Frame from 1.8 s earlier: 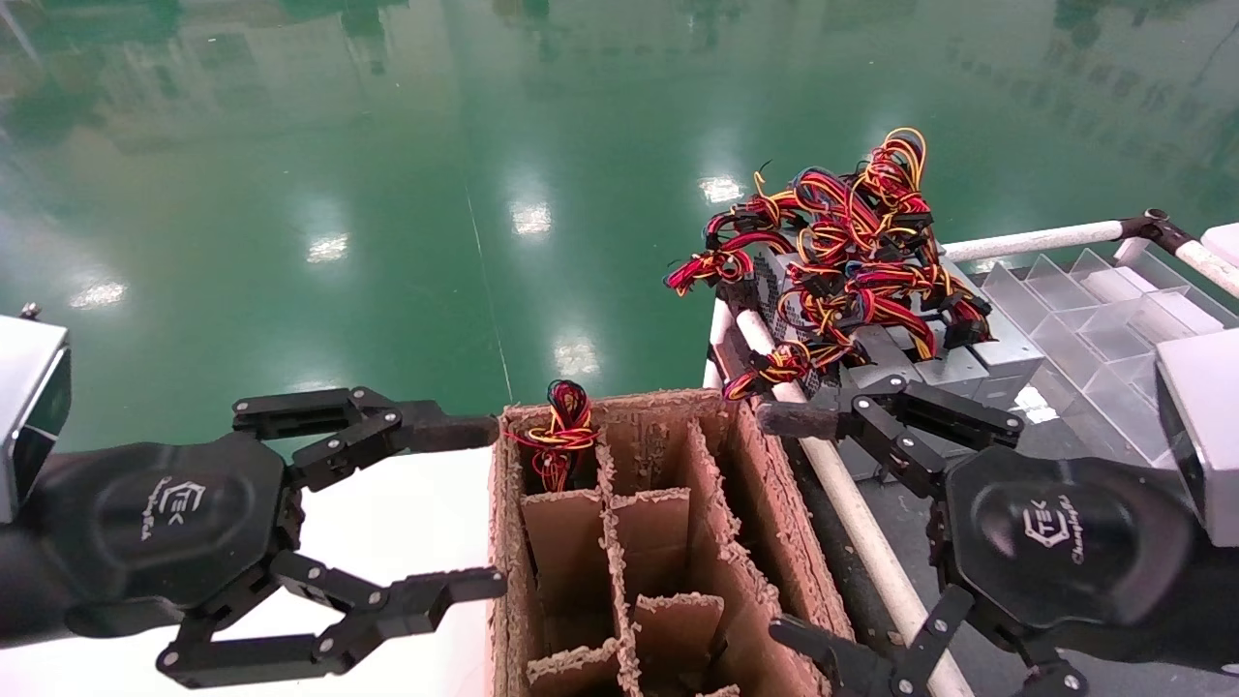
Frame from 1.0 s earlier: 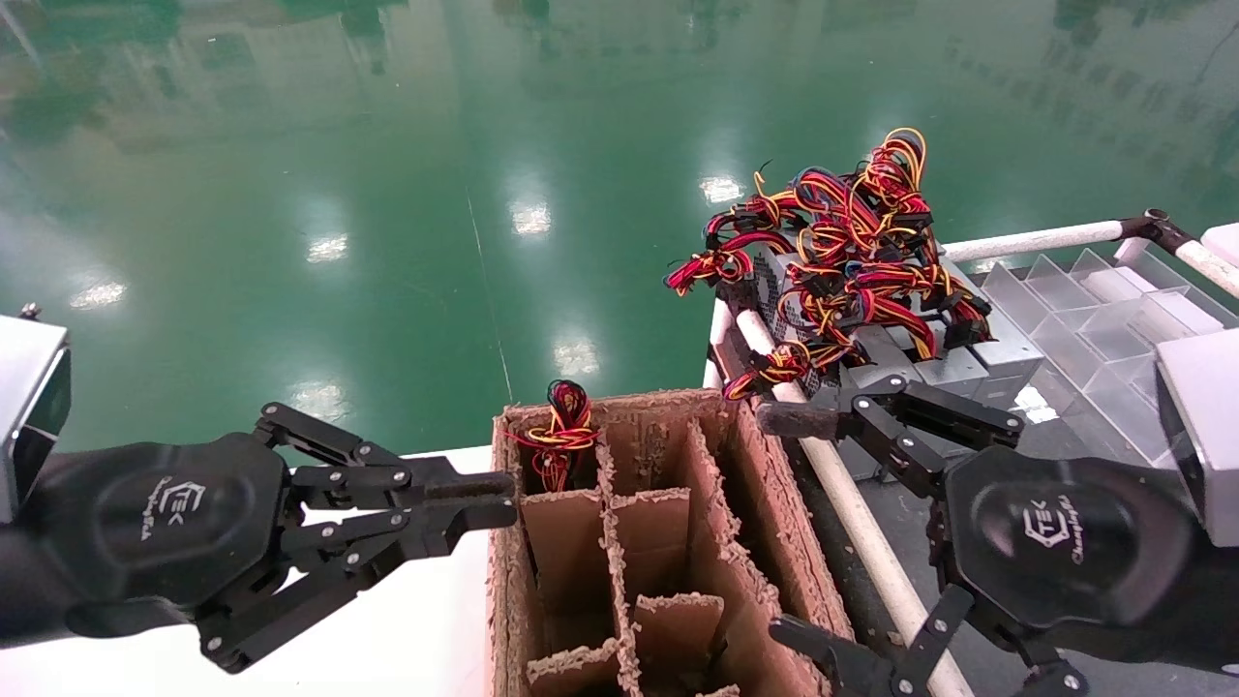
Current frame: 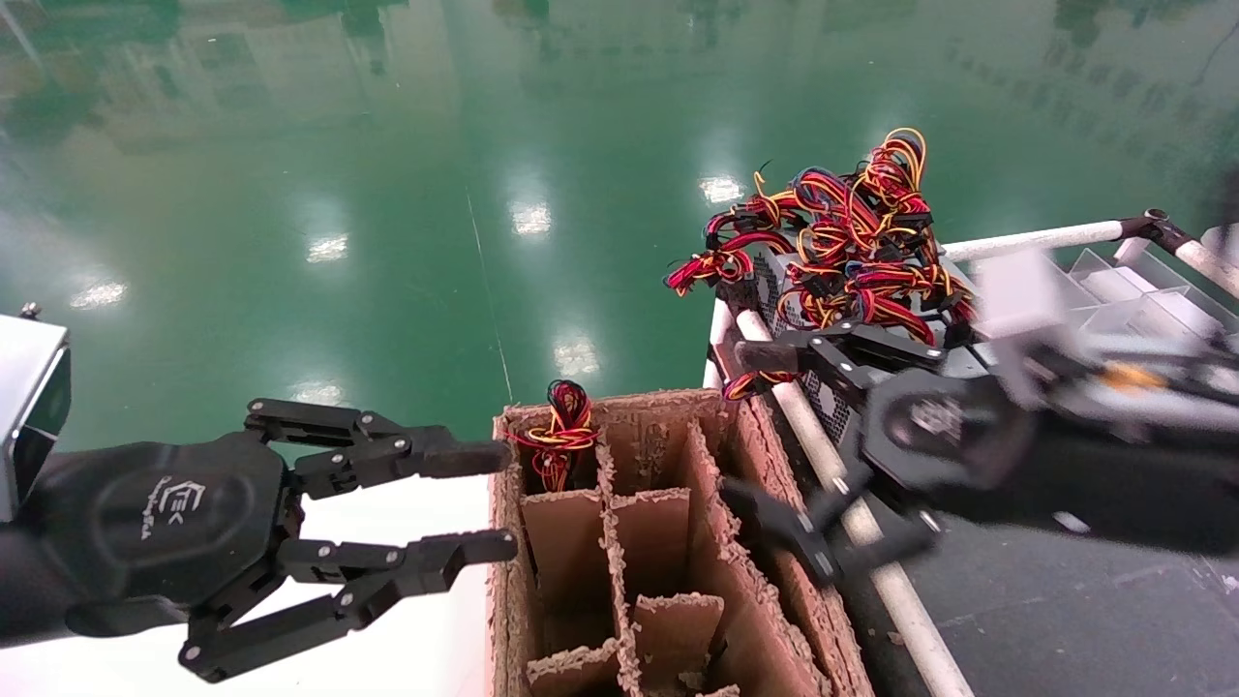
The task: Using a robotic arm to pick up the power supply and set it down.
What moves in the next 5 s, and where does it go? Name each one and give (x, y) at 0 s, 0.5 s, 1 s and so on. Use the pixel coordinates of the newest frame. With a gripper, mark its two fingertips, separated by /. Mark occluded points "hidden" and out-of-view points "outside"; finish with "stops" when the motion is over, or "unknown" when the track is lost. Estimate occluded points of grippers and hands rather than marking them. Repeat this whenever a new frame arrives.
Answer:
grey power supply with coloured wires: (563, 492) (563, 492) (563, 492) (563, 492) (563, 492) (563, 492) (563, 492) (563, 492) (565, 490) (563, 474) (573, 387)
robot's left gripper: (438, 555)/(438, 516) (426, 593)/(427, 486) (407, 627)/(410, 464) (401, 636)/(405, 459) stops
robot's right gripper: (674, 472)/(703, 363) (599, 403)/(638, 334) (556, 400)/(599, 339) (514, 398)/(559, 343) (536, 410)/(579, 358) (538, 406)/(575, 365) (541, 403)/(562, 381) (548, 400)/(554, 394) (542, 385)/(545, 383) (523, 348)/(525, 346) (528, 212)/(531, 209)

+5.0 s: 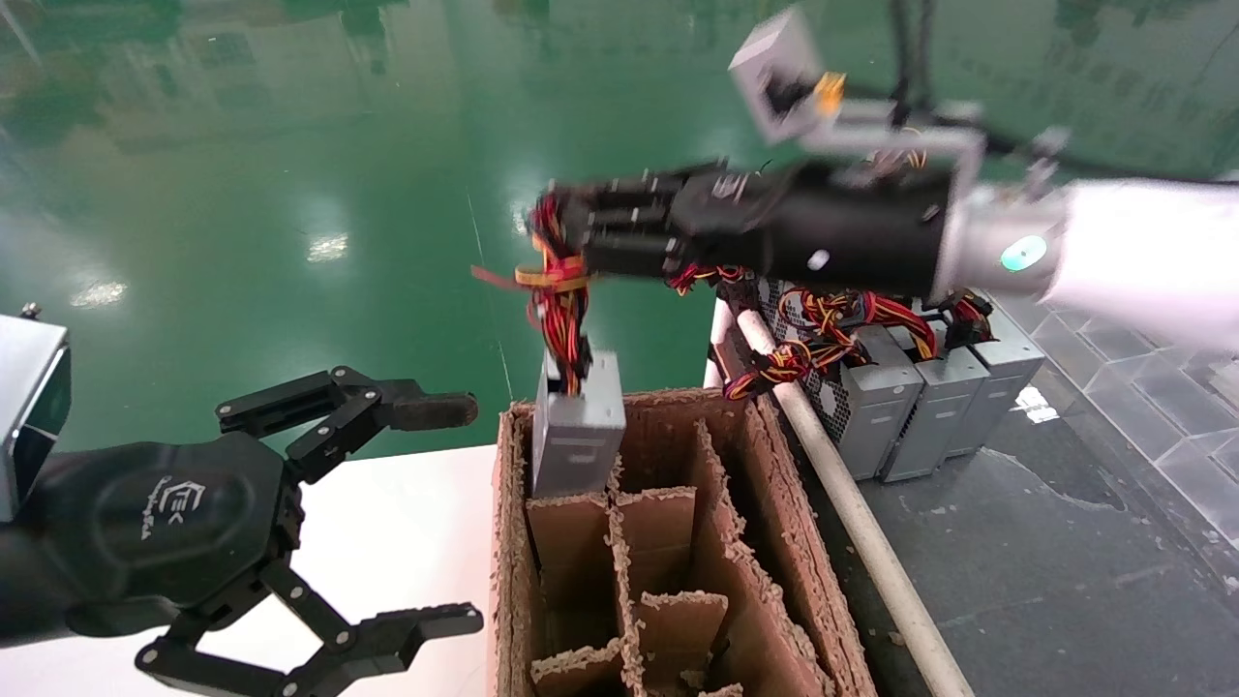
grey power supply with coloured wires: (573, 387) (698, 392) (823, 396) (987, 541) (1084, 523) (1037, 478) (968, 448) (941, 445) (932, 428) (925, 436) (925, 438)
robot's right gripper: (528, 212)/(531, 209) (631, 58)/(634, 54) (824, 106)/(828, 102) (1042, 244)/(1044, 240) (1214, 295)/(1217, 292) (1172, 247)/(1175, 245) (1021, 272)/(1024, 270) (952, 255)/(955, 253) (918, 230)/(922, 229) (902, 244)/(909, 241) (914, 228)/(940, 215)

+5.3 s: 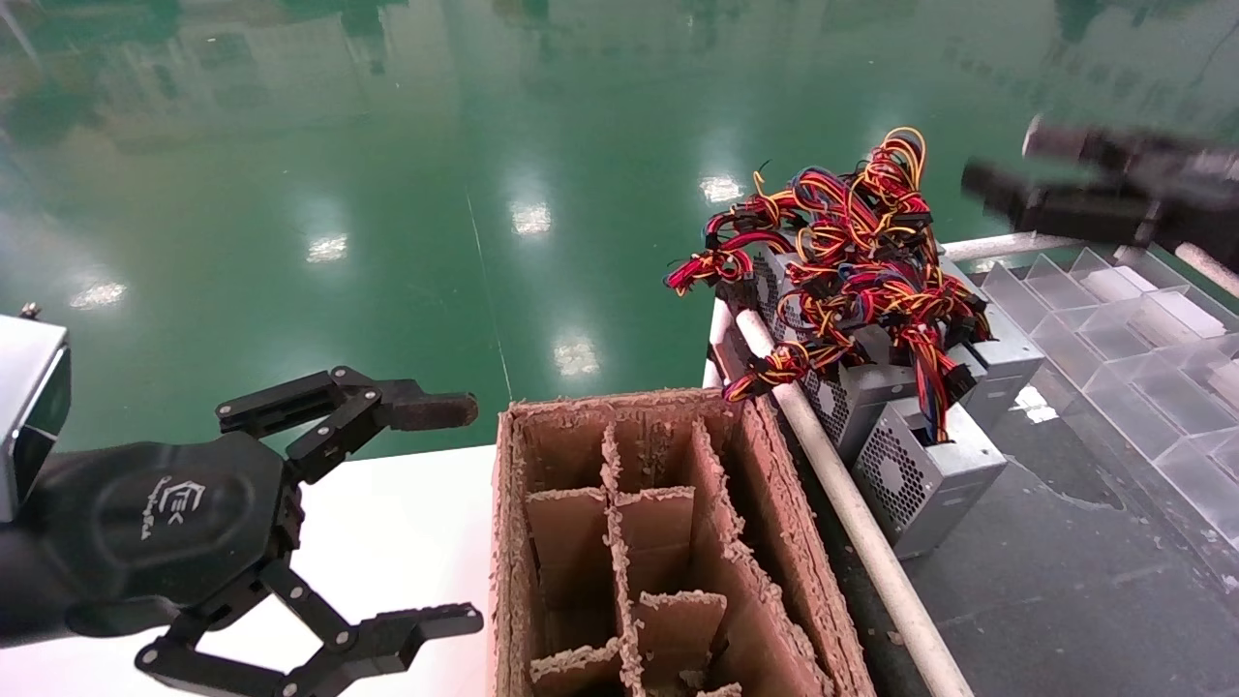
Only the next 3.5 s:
robot's right gripper: (928, 188)/(971, 167) (876, 210)/(934, 167) (801, 299)/(851, 233) (750, 404)/(787, 309) (723, 537)/(743, 400) (719, 606)/(731, 446) (719, 595)/(733, 438) (719, 591)/(733, 436)

